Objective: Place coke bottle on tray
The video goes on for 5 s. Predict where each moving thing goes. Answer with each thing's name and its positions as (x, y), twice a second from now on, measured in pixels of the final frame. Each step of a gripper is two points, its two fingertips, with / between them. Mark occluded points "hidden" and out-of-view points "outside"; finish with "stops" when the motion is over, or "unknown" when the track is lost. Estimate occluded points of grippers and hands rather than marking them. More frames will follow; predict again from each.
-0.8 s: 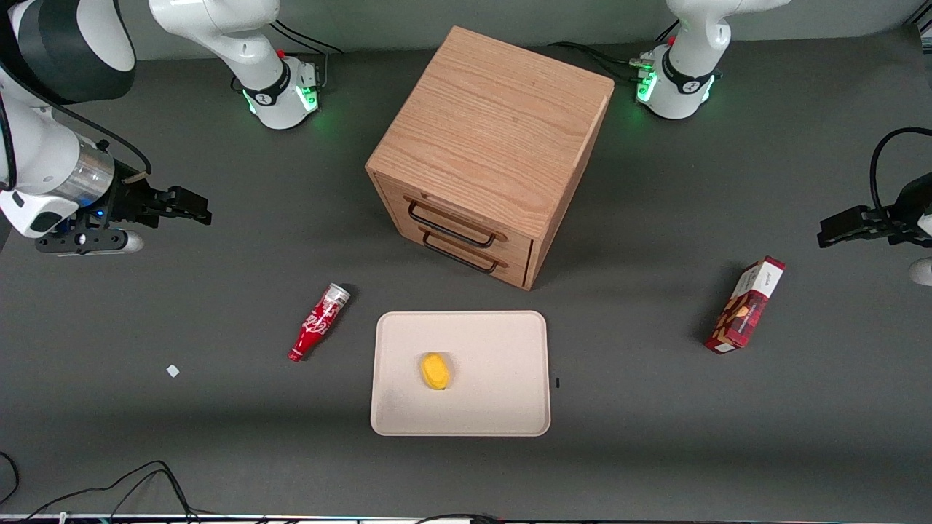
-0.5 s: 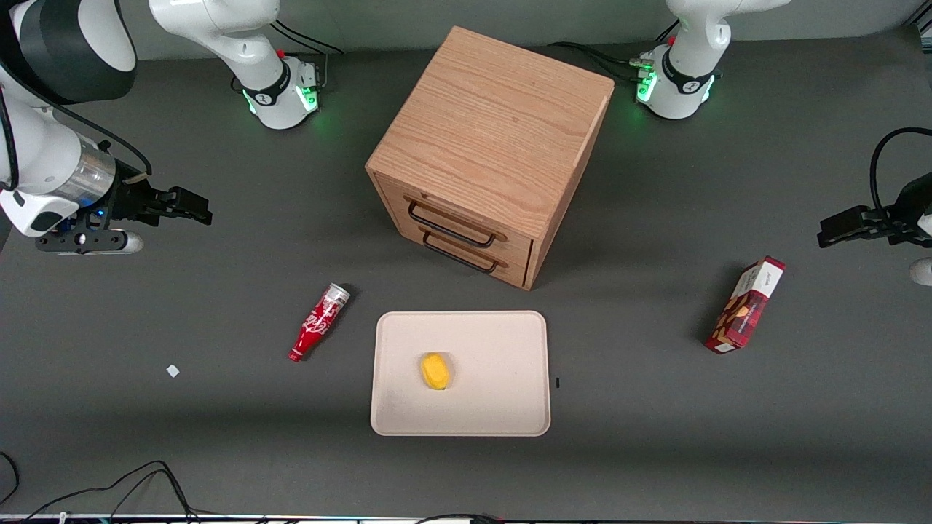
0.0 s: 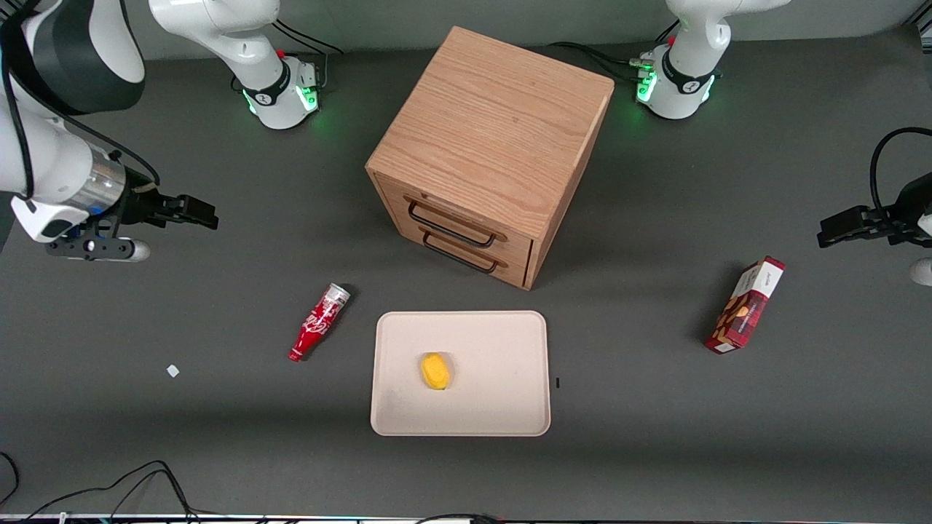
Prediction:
red coke bottle: (319, 322) (319, 322) (319, 322) (319, 322) (319, 322) (319, 322) (313, 323) (308, 325) (282, 318) (249, 314) (288, 337)
gripper: (169, 224)/(217, 226) (237, 262)/(277, 278) (278, 283)/(311, 303) (298, 296)/(327, 317) (307, 305)/(334, 326) (318, 307)/(345, 328) (322, 314)/(338, 325) (321, 315)/(337, 326) (290, 304)/(309, 318) (227, 287)/(249, 302) (284, 323)/(307, 335)

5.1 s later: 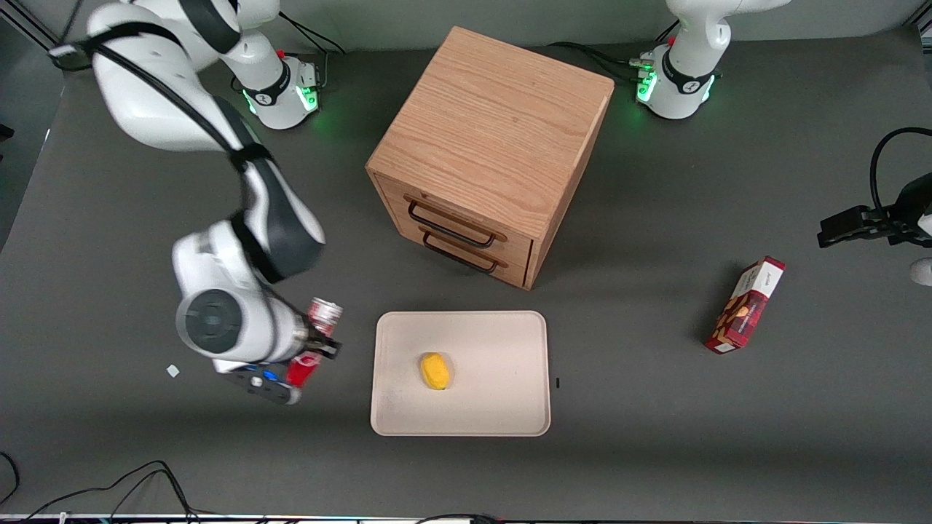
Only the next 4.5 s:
red coke bottle: (310, 346) (367, 379) (380, 384) (385, 384) (391, 384) (392, 384) (393, 384) (399, 384) stops
gripper: (306, 333)/(329, 344) (360, 366)/(382, 371) (370, 373)/(393, 376) (376, 376)/(398, 377) (366, 378)/(405, 381) (365, 379)/(405, 381) (341, 370)/(384, 375) (264, 321)/(308, 328) (188, 266)/(235, 269) (169, 230)/(217, 233)

